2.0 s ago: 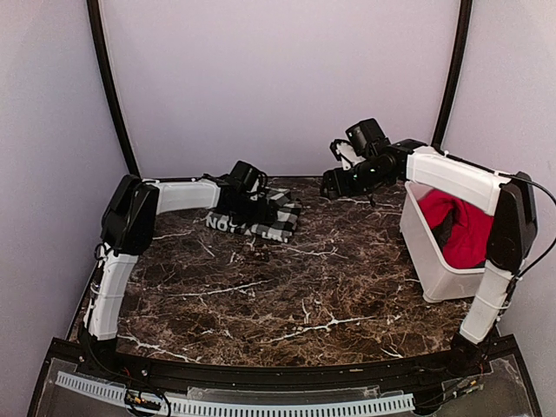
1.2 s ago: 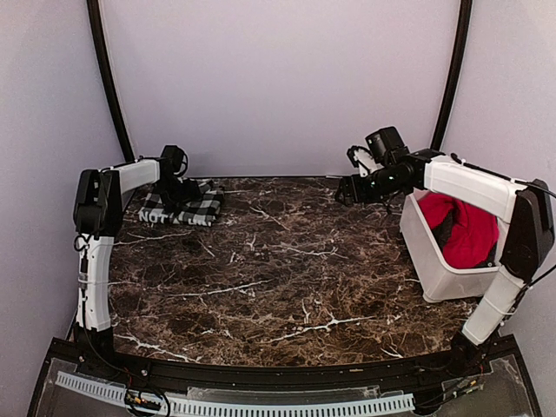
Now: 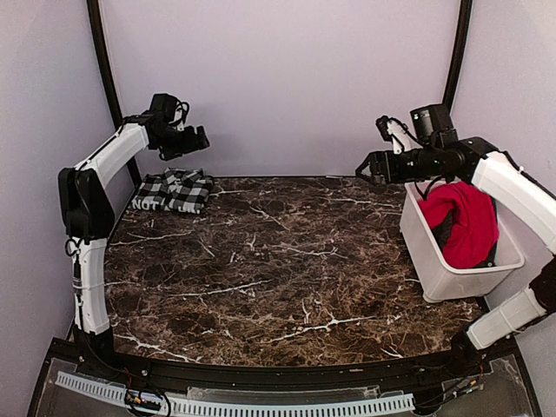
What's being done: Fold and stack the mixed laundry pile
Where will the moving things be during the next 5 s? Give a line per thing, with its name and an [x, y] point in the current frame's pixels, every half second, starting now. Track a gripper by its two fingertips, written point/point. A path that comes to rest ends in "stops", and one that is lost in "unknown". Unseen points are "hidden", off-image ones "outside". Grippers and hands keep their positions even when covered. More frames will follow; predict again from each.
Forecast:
red t-shirt: [462, 223] [462, 223] [462, 223] [462, 223] [462, 222] [458, 222] [450, 220] [443, 219] [435, 218] stops
dark pinstriped button shirt: [460, 238] [460, 238] [460, 238] [460, 238] [460, 238] [459, 236] [456, 232] [452, 229] [449, 225] stops
left gripper: [209, 145]/[204, 136] [231, 170]/[227, 163] [244, 185]/[241, 180] [243, 184]/[241, 180] [243, 184]/[241, 180] [256, 184]/[254, 180] [279, 185]/[277, 181] [302, 185]/[299, 181] [324, 186]/[322, 181] [358, 201]/[356, 196] [397, 223]/[395, 219]
right gripper: [357, 175]/[356, 170] [415, 191]/[417, 184] [453, 198]/[456, 192] [460, 195]/[462, 191] [462, 193]/[464, 189] [461, 193]/[462, 190] [458, 195]/[459, 192] [455, 198]/[457, 194] [453, 200]/[454, 196] stops

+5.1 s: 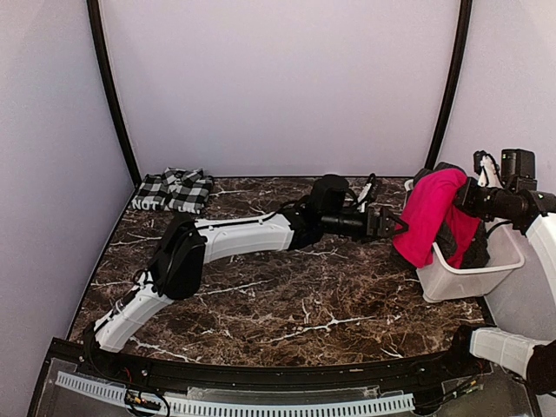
red t-shirt: [433, 217] [433, 218] [433, 219] [427, 222] [421, 225] [421, 225] [422, 225] [420, 220] [418, 211] [422, 204] [437, 193]
dark pinstriped button shirt: [448, 224] [448, 224] [448, 225] [447, 226] [446, 227] [446, 227] [446, 227] [439, 228] [431, 231] [430, 230] [426, 226]
left gripper: [408, 229]/[407, 225] [410, 233]/[408, 229] [409, 228]/[408, 224] [409, 211]/[408, 207] [393, 214]/[392, 208] [384, 229]/[382, 223] [391, 227]/[390, 223] [399, 201]/[398, 197] [405, 168]/[404, 164] [407, 158]/[406, 154] [405, 167]/[404, 163]
right gripper: [453, 202]/[453, 197] [453, 202]/[453, 198] [452, 205]/[452, 200] [444, 204]/[445, 199] [437, 201]/[438, 197] [437, 200]/[438, 196] [436, 200]/[437, 196] [427, 199]/[428, 195] [405, 197]/[406, 193] [402, 186]/[402, 182] [438, 154]/[439, 149]

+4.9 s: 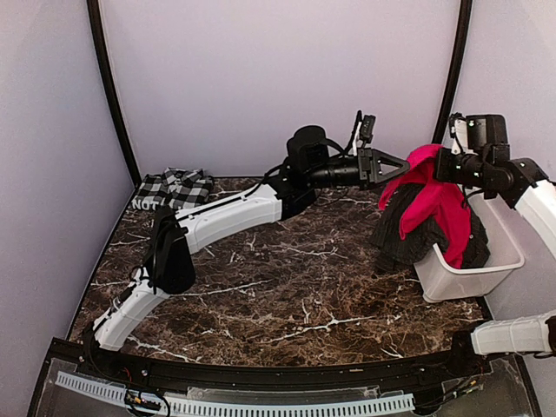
red t-shirt: [434, 198] [450, 168] [458, 138] [422, 122] [324, 129] [269, 150] [267, 171] [265, 193] [262, 215] [260, 236] [259, 251]
dark pinstriped button shirt: [428, 228] [418, 220] [418, 218] [423, 218] [424, 217] [422, 216] [422, 216] [422, 216] [422, 217] [422, 217] [426, 211]
left gripper: [409, 167]/[408, 163] [387, 165]/[386, 162] [383, 189]/[381, 185] [345, 189]/[343, 186] [274, 177]/[271, 173] [242, 176]/[237, 171] [242, 178]/[238, 173] [242, 181]/[238, 176] [242, 183]/[238, 178] stops
right gripper: [432, 166]/[433, 162] [467, 98]/[469, 94] [487, 45]/[489, 40] [447, 15]/[449, 11] [354, 24]/[355, 20] [315, 55]/[317, 51] [326, 88]/[328, 83] [337, 120]/[339, 116] [348, 153]/[351, 149] [359, 185]/[362, 182] [376, 196]/[379, 192]

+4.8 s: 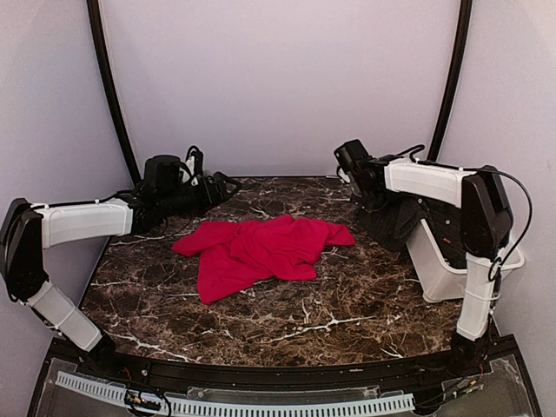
red t-shirt: [259, 251] [259, 251] [259, 251] [259, 251] [259, 251] [259, 251] [259, 251] [259, 251] [259, 251] [260, 251] [263, 210]
dark pinstriped button shirt: [422, 217] [433, 198] [444, 178] [458, 165] [484, 199] [459, 224] stops
left gripper: [242, 187]/[239, 182] [244, 182]/[242, 178] [247, 177]/[244, 173] [250, 173]/[247, 170] [252, 177]/[250, 173] [253, 181]/[250, 177] [224, 220]/[220, 215] [193, 240]/[195, 233] [193, 246]/[194, 240] [192, 248]/[192, 244] [181, 179]/[180, 175]
right gripper: [367, 208]/[370, 204] [396, 171]/[400, 167] [425, 134]/[429, 130] [455, 104]/[458, 100] [476, 135]/[479, 130] [445, 176]/[446, 165] [339, 214]/[335, 207] [262, 263]/[255, 256] [235, 264]/[227, 256] [244, 255]/[240, 250] [291, 178]/[289, 174]

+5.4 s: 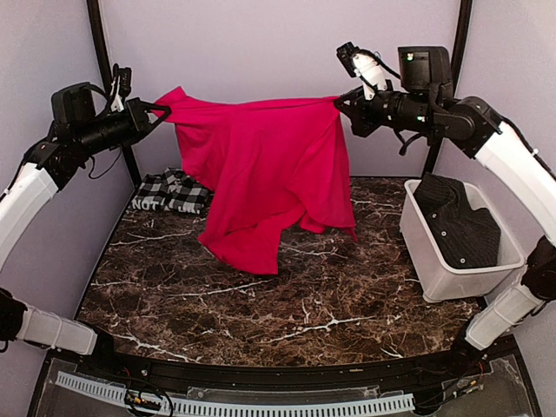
red t-shirt: [266, 171] [259, 175] [253, 203] [252, 246] [258, 275] [258, 275] [258, 274] [258, 273] [266, 216] [256, 158] [253, 192]
left gripper: [170, 111]/[169, 109] [150, 96]/[149, 93] [153, 121]/[152, 118] [171, 171]/[170, 167] [180, 213]/[179, 209] [181, 211]/[180, 208] [180, 208]/[179, 205] [178, 206]/[177, 203] [159, 142]/[159, 139] [94, 79]/[93, 75] [65, 57]/[63, 53]
right gripper: [334, 104]/[334, 101] [342, 91]/[342, 88] [332, 131]/[332, 127] [313, 197]/[312, 193] [305, 255]/[301, 249] [298, 274]/[291, 268] [293, 278]/[288, 274] [303, 252]/[300, 248] [352, 137]/[352, 134] [391, 64]/[392, 59] [430, 52]/[432, 48]

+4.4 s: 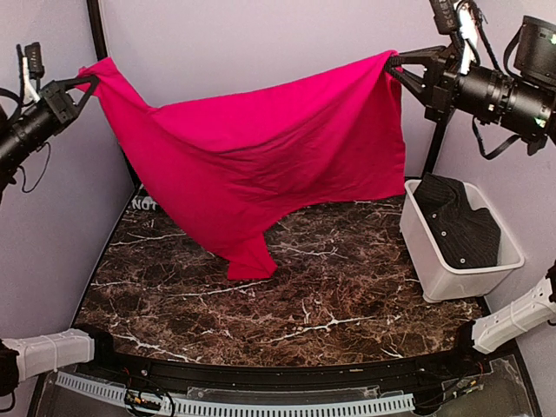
red t-shirt: [256, 154] [253, 188] [257, 236] [261, 249] [261, 248] [261, 248] [261, 248] [261, 248] [261, 248] [255, 247] [255, 247]
left gripper: [98, 82]/[96, 78] [69, 60]/[67, 56] [139, 96]/[138, 92] [208, 134]/[206, 130] [209, 152]/[205, 145] [252, 219]/[252, 211] [338, 282]/[347, 273] [363, 294]/[372, 286] [349, 279]/[353, 276] [322, 238]/[322, 234] [328, 235]/[331, 228]
right gripper: [386, 66]/[387, 61] [425, 54]/[427, 49] [395, 123]/[396, 119] [360, 166]/[357, 160] [346, 184]/[341, 177] [347, 221]/[340, 216] [372, 202]/[369, 196] [388, 197]/[386, 190] stops

